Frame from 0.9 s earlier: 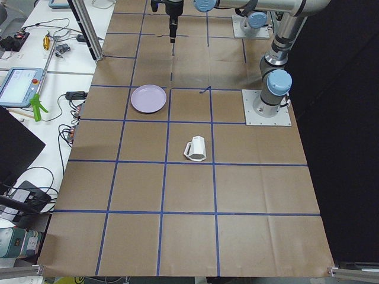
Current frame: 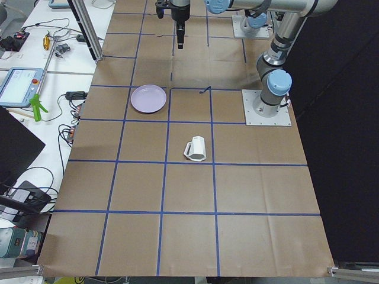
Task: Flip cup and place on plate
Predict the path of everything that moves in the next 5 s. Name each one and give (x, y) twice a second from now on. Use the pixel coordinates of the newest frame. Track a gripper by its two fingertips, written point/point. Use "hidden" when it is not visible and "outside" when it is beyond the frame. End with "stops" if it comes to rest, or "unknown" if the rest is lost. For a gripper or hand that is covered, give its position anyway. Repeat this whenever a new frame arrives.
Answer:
robot's left gripper: (180, 49)/(180, 37) (193, 69)/(195, 54) (202, 95)/(206, 78) (210, 129)/(213, 109) (210, 160)/(214, 139) (202, 167)/(205, 148) (197, 166)/(201, 149) (198, 159)/(202, 144) (198, 155)/(203, 141) (198, 148)/(200, 141) (195, 139)/(196, 138)

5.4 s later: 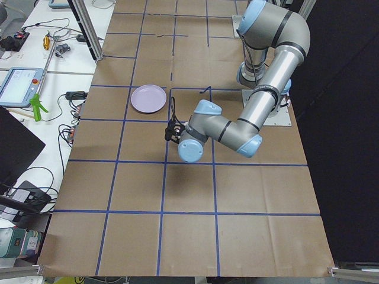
white faceted cup: hidden hidden hidden (157, 90) (154, 91) (151, 93) stops
robot's left gripper: (190, 125)/(190, 124) (179, 92)/(179, 91) (168, 78)/(168, 78) (162, 81)/(162, 80) (158, 82)/(159, 82) (154, 86)/(155, 85) (155, 87)/(155, 87) (155, 86)/(155, 85) (151, 87)/(158, 81) (151, 80)/(158, 70) (158, 60)/(163, 48)

